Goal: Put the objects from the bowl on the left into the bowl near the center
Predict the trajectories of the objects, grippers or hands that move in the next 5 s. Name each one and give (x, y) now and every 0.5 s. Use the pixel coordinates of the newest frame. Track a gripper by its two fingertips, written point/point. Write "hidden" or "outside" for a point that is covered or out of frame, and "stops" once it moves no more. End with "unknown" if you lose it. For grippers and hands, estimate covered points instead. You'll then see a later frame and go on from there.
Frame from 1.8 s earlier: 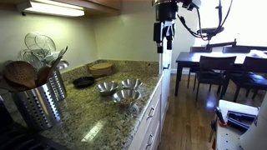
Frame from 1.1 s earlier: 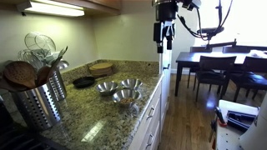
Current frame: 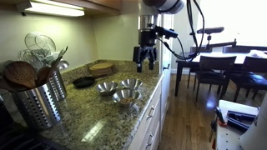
gripper: (150, 69)/(140, 72) (141, 78)/(130, 81) (139, 82)/(128, 85) (141, 85)/(128, 89) (142, 87)/(129, 91) (142, 89)/(129, 93) (141, 91)/(129, 94) (140, 92)/(130, 95) (139, 92)/(130, 95) (139, 94)/(130, 96) (135, 95)/(133, 96)

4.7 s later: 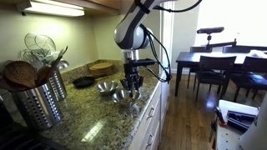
stainless steel bowl: (126, 98) (123, 97) (120, 96) (116, 91) (114, 84) (114, 78) (115, 72) (115, 70) (113, 72) (112, 73) (110, 73)
small brown food pieces: (126, 100) (124, 99) (122, 98) (118, 94) (116, 87) (117, 80) (118, 75) (117, 74) (115, 76) (113, 77) (111, 77)
gripper: (137, 95)/(131, 96) (134, 94)/(132, 94) (132, 92)/(131, 93) (127, 86)/(126, 86) (124, 80)/(123, 81) (124, 73)/(123, 74) (125, 66)/(124, 67) (124, 64)/(123, 64) (121, 67)/(120, 67) (118, 67)/(117, 67) (116, 67)/(115, 67)

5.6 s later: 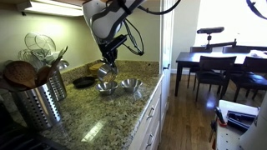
small brown food pieces: (108, 78) (109, 79) (109, 79) (109, 80) (109, 84) (108, 89) stops
gripper: (114, 66)/(113, 67) (114, 66)/(114, 67) (114, 65)/(113, 66) (112, 64)/(112, 65) (113, 62)/(112, 63) (113, 61)/(112, 62) (111, 63)/(111, 64) (110, 61)/(110, 62) (110, 61)/(109, 62) stops

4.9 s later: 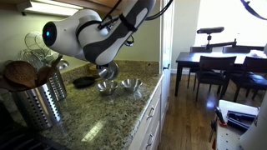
stainless steel bowl: (108, 70) (107, 72) (107, 74) (111, 69) (118, 64) (120, 66) (118, 74) (118, 83) (118, 90) (118, 94) (119, 96)
gripper: (108, 60)/(108, 61) (106, 62)/(106, 63) (105, 63)/(105, 65) (109, 61)/(109, 62) (121, 52)/(121, 53) (124, 56)/(124, 57) (125, 65)/(124, 66) (127, 76)/(126, 77) (128, 84)/(127, 84) (127, 87)/(126, 87) (128, 91)/(127, 91)

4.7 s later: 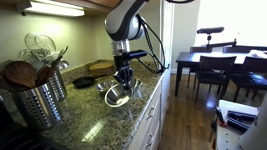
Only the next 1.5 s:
gripper: (127, 89)/(126, 89) (128, 91)/(127, 91) (131, 91)/(126, 94) (133, 87)/(124, 93)

